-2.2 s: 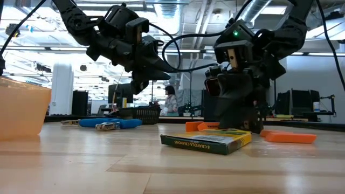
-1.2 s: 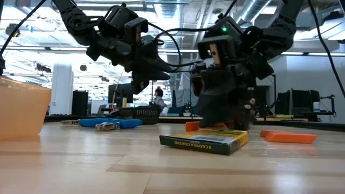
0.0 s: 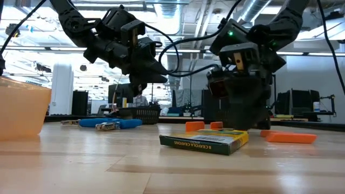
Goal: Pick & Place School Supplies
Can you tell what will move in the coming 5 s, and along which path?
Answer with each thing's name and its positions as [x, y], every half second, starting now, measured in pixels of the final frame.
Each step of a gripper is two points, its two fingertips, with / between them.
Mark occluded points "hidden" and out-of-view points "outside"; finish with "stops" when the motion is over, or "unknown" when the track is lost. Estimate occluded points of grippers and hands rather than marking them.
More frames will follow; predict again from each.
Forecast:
yellow and green crayon box: [205, 141] [204, 141] [202, 141] [199, 141] [196, 140] [196, 140] [196, 140] [195, 140] [192, 139] [186, 138] [160, 118]
robot's left gripper: [166, 81]/[166, 75] [166, 81]/[166, 75] [154, 94]/[155, 88] [154, 94]/[154, 88] [159, 87]/[159, 81] [161, 87]/[162, 81] stops
robot's right gripper: [230, 136]/[233, 145] [218, 129]/[222, 138] [206, 137]/[211, 147] [200, 139]/[200, 140] [180, 113]/[180, 113] [204, 118]/[204, 120] [217, 136]/[220, 144] [200, 131]/[204, 140] [197, 133]/[201, 143] [200, 142]/[200, 142] [167, 104]/[167, 104]

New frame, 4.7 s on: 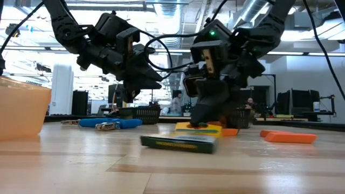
yellow and green crayon box: [183, 138] [144, 105] [115, 36] hidden hidden hidden hidden hidden hidden hidden hidden
robot's left gripper: [161, 87]/[161, 82] [163, 88]/[165, 83] [159, 92]/[161, 88] [160, 91]/[162, 87] [162, 89]/[164, 85] [162, 88]/[163, 85] [163, 87]/[164, 83] [163, 86]/[164, 82] [163, 86]/[164, 82] [161, 86]/[162, 82] [163, 35]/[163, 30]
robot's right gripper: [190, 135]/[190, 135] [151, 79]/[151, 79] [121, 6]/[121, 6] outside outside outside outside outside outside outside outside

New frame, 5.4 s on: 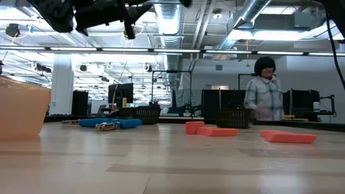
blue-handled metal tool: [93, 123] [93, 123] [93, 123] [93, 123] [93, 123] [93, 123] [93, 123] [93, 123] [93, 123] [97, 117] [119, 92]
robot's left gripper: [153, 5]/outside outside [158, 7]/[158, 0] [162, 17]/[163, 11] [143, 87]/[146, 84] [122, 100]/[121, 100] [110, 107]/[108, 107] [109, 109]/[106, 108] [103, 129]/[101, 130] [105, 124]/[105, 124] [129, 91]/[130, 91]
robot's right gripper: outside/[165, 3] [192, 56]/[191, 62] [200, 51]/[199, 57] [188, 48]/[186, 54] [178, 42]/[179, 48] [181, 23]/[181, 30] stops

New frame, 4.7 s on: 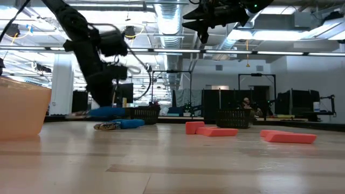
blue-handled metal tool: [99, 113] [132, 78] [136, 85] [140, 92] [140, 95] hidden hidden hidden hidden hidden hidden
robot's left gripper: [112, 115]/[113, 115] [135, 81]/[136, 81] [134, 86]/[135, 85] [136, 98]/[137, 96] [135, 99]/[137, 97] [136, 100]/[141, 96] [143, 100]/[150, 93] [142, 83]/[148, 78] [151, 83]/[153, 81] [123, 89]/[128, 81] [113, 112]/[123, 107]
robot's right gripper: [183, 22]/[182, 28] [182, 20]/[181, 26] [183, 15]/[181, 21] [185, 12]/[183, 18] stops

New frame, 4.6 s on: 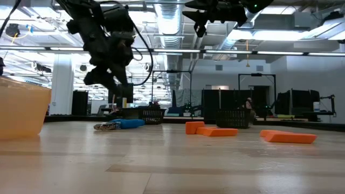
blue-handled metal tool: [120, 124] [120, 124] [120, 124] [120, 124] [113, 121] [117, 103] [123, 82] [127, 74] [134, 76] [140, 91] [147, 96]
robot's left gripper: [119, 95]/[126, 87] [112, 116]/[122, 112] [112, 119]/[123, 115] [109, 132]/[120, 130] [115, 129]/[117, 129] [129, 98]/[131, 97] [130, 83]/[131, 82] [135, 68]/[136, 68] [144, 70]/[144, 70] [155, 82]/[155, 83] [158, 92]/[157, 93]

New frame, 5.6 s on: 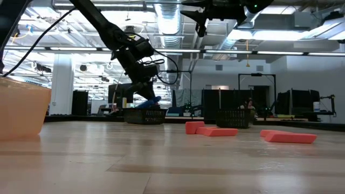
blue-handled metal tool: [146, 105] [146, 105] [148, 107] [149, 108] [149, 108] [149, 108] [149, 108] [149, 108] [149, 108] hidden [137, 114]
black plastic basket: [145, 116] [145, 116] [145, 116] [145, 116] [145, 116] [145, 116] [145, 116] [145, 116] [140, 116] [134, 116] [136, 116]
robot's left gripper: [155, 101]/[155, 101] [155, 100]/[154, 102] [154, 99]/[152, 103] [155, 93]/[155, 95] [158, 80]/[160, 80] [161, 80]/[162, 81] [156, 89]/[157, 90] [158, 98]/[158, 98] [155, 115]/[155, 115] [140, 99]/[140, 99] [140, 93]/[140, 93]
robot's right gripper: [182, 8]/[181, 15] [182, 8]/[180, 15] [182, 7]/[181, 14] [182, 7]/[181, 14] [182, 4]/[180, 10] [181, 1]/[179, 8] [180, 3]/[179, 10] [178, 7]/[177, 14] [178, 6]/[177, 14] [179, 8]/[178, 15] [181, 9]/[179, 15]

